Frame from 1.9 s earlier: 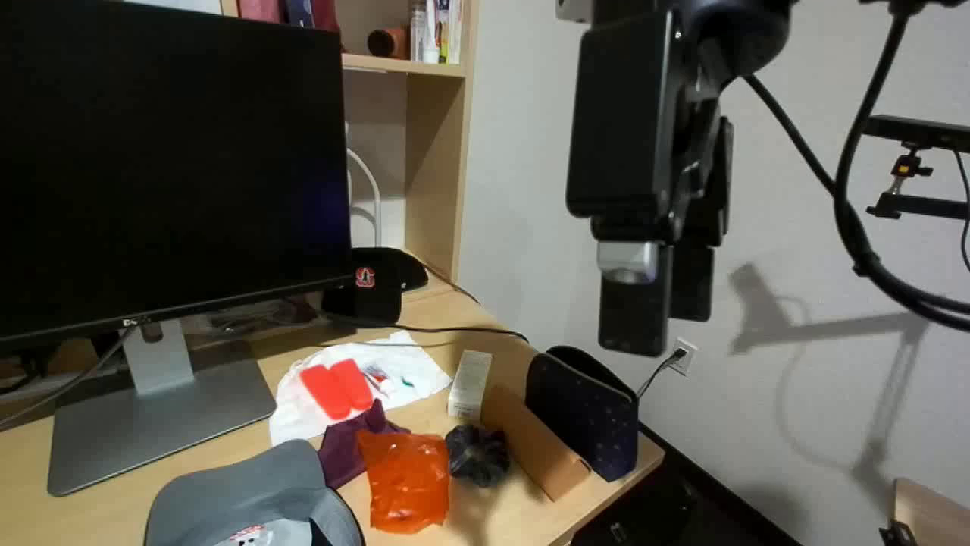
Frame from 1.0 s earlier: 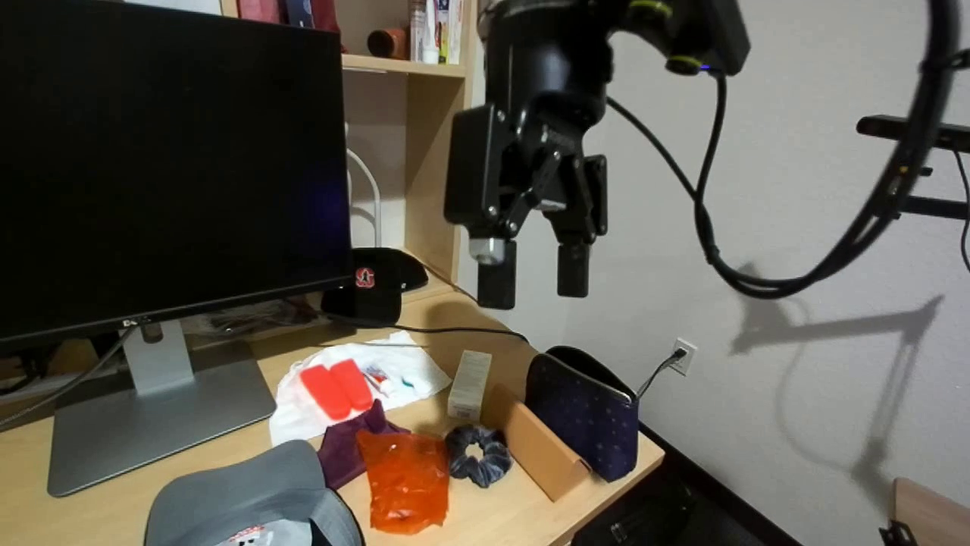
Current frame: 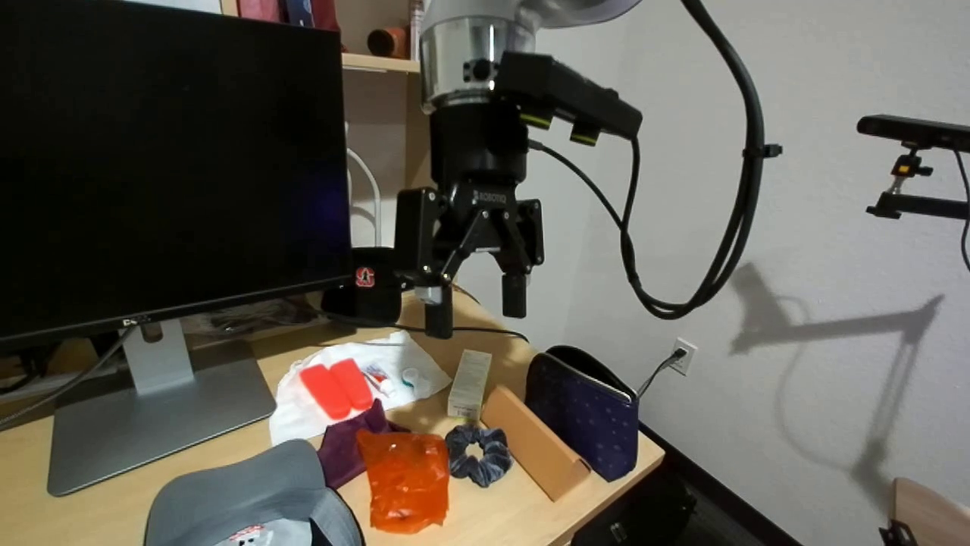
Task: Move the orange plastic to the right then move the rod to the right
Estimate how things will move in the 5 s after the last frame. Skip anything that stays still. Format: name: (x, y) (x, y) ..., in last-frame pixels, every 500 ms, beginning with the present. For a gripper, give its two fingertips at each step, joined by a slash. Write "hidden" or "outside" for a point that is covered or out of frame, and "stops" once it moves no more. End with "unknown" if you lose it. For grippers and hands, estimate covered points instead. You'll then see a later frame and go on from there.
orange plastic wrapper: (406, 479) (406, 479) (406, 479) (406, 479) (406, 479) (409, 479) (410, 475) (412, 470) (409, 460) (405, 450) (401, 440)
gripper: (514, 317)/(444, 337) (499, 374)/(435, 405) (495, 432)/(438, 474) (487, 429)/(439, 477) (452, 422)/(426, 477) (419, 452)/(403, 506) (426, 458)/(416, 511) (420, 452)/(412, 506) (426, 459)/(419, 505) (425, 473)/(422, 494) (411, 454)/(410, 457)

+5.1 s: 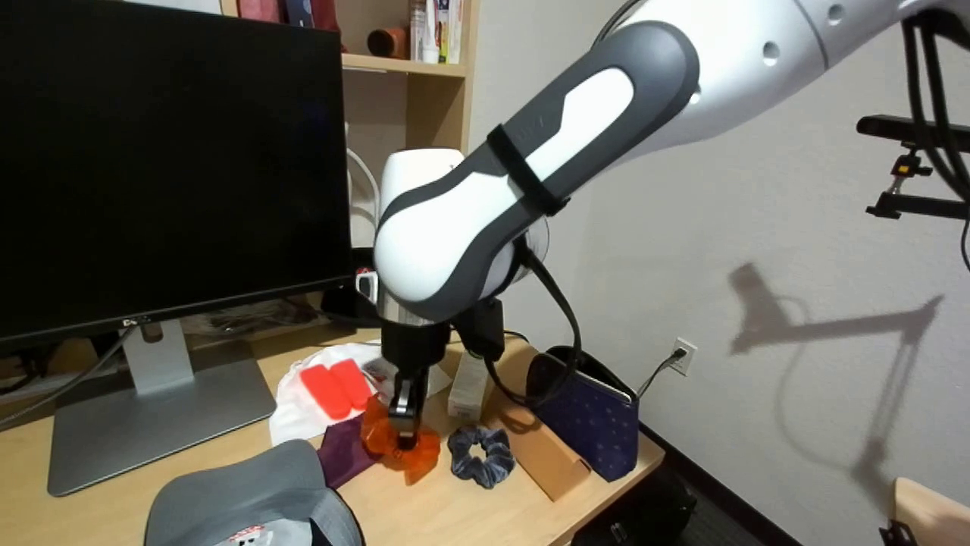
orange plastic wrapper: (400, 438) (424, 340) (467, 275) (466, 266) (471, 272) (481, 282) (491, 292) (498, 311) (503, 335) stops
gripper: (410, 444)/(409, 447) (431, 343)/(429, 345) (480, 264)/(477, 265) (478, 269)/(475, 270) (475, 249)/(472, 250) (476, 263)/(473, 264) (492, 282)/(489, 283) (507, 309)/(504, 310) (504, 341)/(501, 342) (509, 338)/(496, 341) (496, 306)/(466, 312)

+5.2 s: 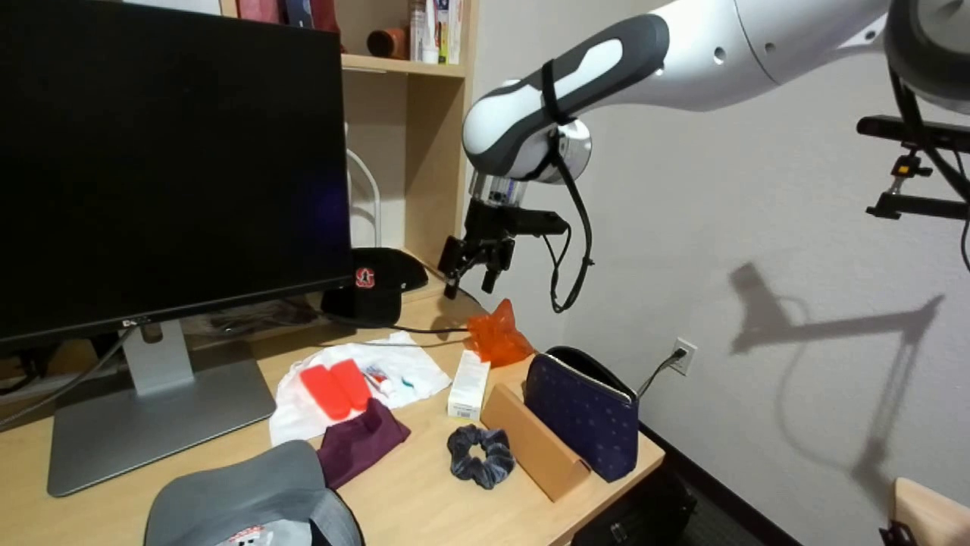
gripper: (486, 292)/(451, 297) (468, 249)/(431, 248) (481, 223)/(441, 219) (484, 231)/(445, 228) (461, 280)/(419, 281) (475, 344)/(432, 354) (481, 350)/(440, 367) (448, 388)/(409, 431) (416, 424)/(377, 480) (400, 445)/(366, 505) (368, 467)/(336, 533)

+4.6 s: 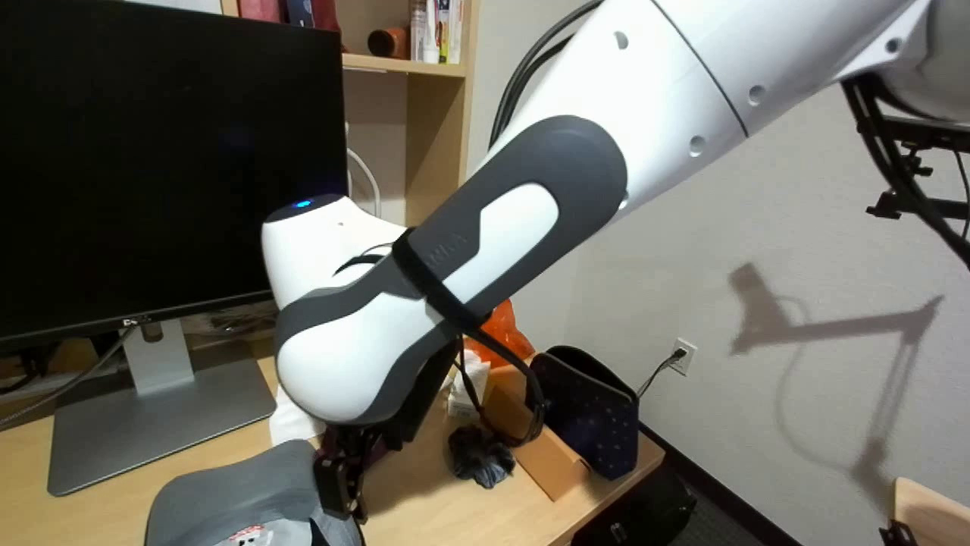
gray baseball cap: (253, 513) (240, 515) (228, 517) (216, 518) (205, 520) stops
gripper: (395, 449)/(361, 510) (361, 469)/(330, 537) (371, 473)/(342, 541) (365, 484)/outside (366, 528)/outside (381, 513)/outside (395, 526)/outside outside outside outside outside

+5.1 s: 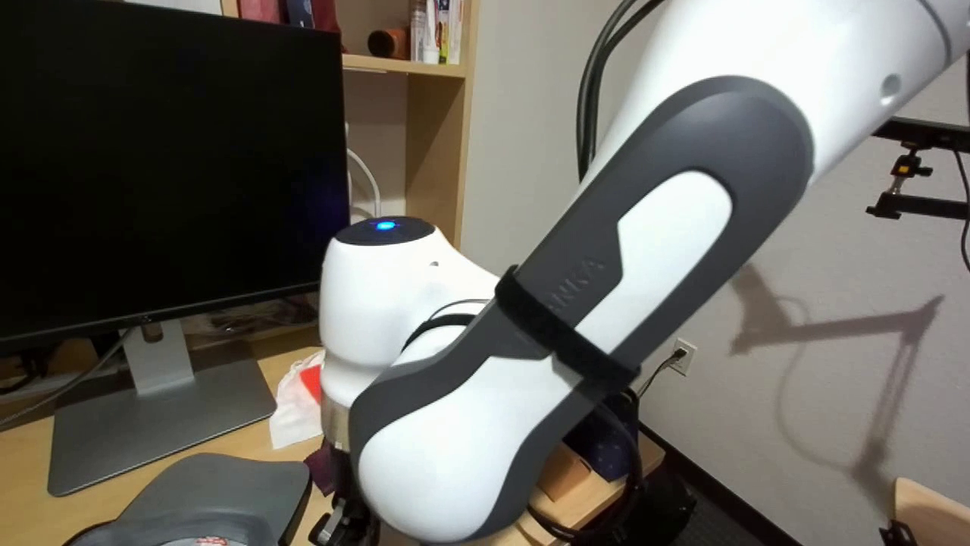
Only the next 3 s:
gripper: (368, 543)/outside (388, 510)/(383, 515) (407, 495)/(402, 500) (446, 450)/(439, 455) (489, 477)/(458, 507) (503, 408)/(451, 450) (537, 364)/(482, 401)

